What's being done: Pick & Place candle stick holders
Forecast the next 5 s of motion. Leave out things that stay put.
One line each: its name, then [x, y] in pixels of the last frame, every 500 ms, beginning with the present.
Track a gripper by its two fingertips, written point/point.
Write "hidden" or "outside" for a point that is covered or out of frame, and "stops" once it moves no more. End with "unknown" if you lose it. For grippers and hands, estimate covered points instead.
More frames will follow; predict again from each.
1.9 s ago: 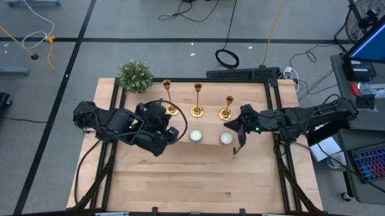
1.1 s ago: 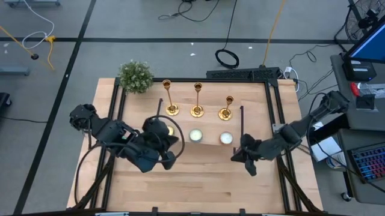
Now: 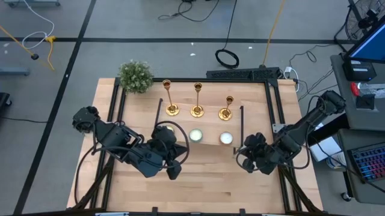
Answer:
robot's right gripper: [239, 152]/[239, 152] [239, 150]/[239, 150] [240, 147]/[240, 147] [240, 144]/[240, 144] [241, 143]/[241, 143] [243, 141]/[243, 141] [243, 141]/[243, 141] [242, 142]/[242, 142] [242, 142]/[242, 142] [238, 148]/[238, 148] [235, 147]/[235, 147]

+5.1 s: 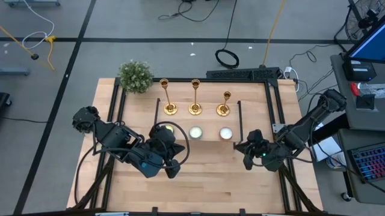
robot's left gripper: [185, 147]/[185, 147] [170, 136]/[170, 136] [168, 139]/[168, 139] [157, 148]/[157, 148] [145, 140]/[145, 140] [147, 132]/[147, 132] [152, 131]/[152, 131] [154, 131]/[154, 131] [152, 130]/[152, 130] [145, 124]/[145, 124] [151, 129]/[151, 129]
robot's right gripper: [234, 147]/[234, 147] [233, 144]/[233, 144] [233, 143]/[233, 143] [233, 143]/[233, 143] [232, 143]/[232, 143] [232, 142]/[232, 142] [231, 142]/[231, 142] [231, 142]/[231, 142] [231, 141]/[231, 141] [229, 145]/[229, 145] [233, 170]/[233, 170]

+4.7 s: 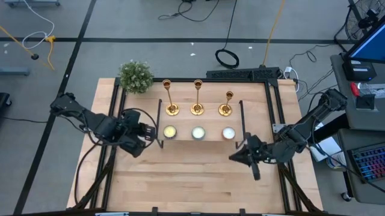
robot's left gripper: [147, 125]/[147, 125] [152, 131]/[152, 131] [150, 130]/[150, 130] [144, 126]/[144, 126] [144, 125]/[144, 125] [144, 126]/[144, 126] [144, 126]/[144, 126] [143, 128]/[143, 128] [142, 128]/[142, 128] stops
robot's right gripper: [228, 156]/[228, 156] [233, 171]/[233, 171] [218, 128]/[218, 128] [229, 124]/[229, 124] [238, 107]/[238, 107] [244, 98]/[244, 98] [248, 96]/[248, 96] [261, 87]/[261, 87] [260, 92]/[260, 92] [265, 89]/[265, 89] [259, 90]/[259, 90]

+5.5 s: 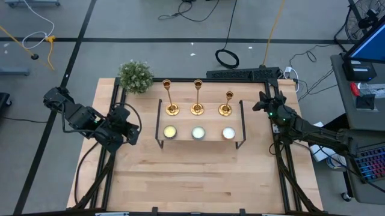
robot's left gripper: [139, 127]/[139, 127] [139, 126]/[139, 126] [139, 126]/[139, 126] [139, 127]/[139, 127] [139, 127]/[139, 127] [139, 127]/[139, 127] [140, 125]/[140, 125] [139, 123]/[139, 123] [138, 125]/[138, 125] [133, 131]/[133, 131] [138, 141]/[138, 141]
robot's right gripper: [260, 91]/[260, 91] [258, 97]/[258, 97] [249, 106]/[249, 106] [247, 110]/[247, 110] [246, 112]/[246, 112] [245, 114]/[245, 114] [244, 111]/[245, 111] [246, 105]/[246, 105] stops

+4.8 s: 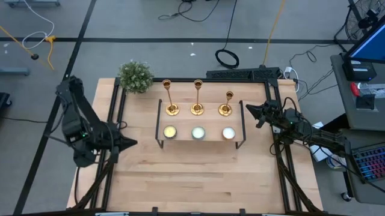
robot's left gripper: [138, 143]/[138, 143] [136, 127]/[136, 127] [142, 129]/[142, 129] [153, 125]/[153, 125] [154, 118]/[154, 118] [149, 117]/[149, 117] [151, 118]/[151, 118] [152, 120]/[152, 120] [154, 123]/[154, 123] [154, 128]/[154, 128] [155, 128]/[155, 129]

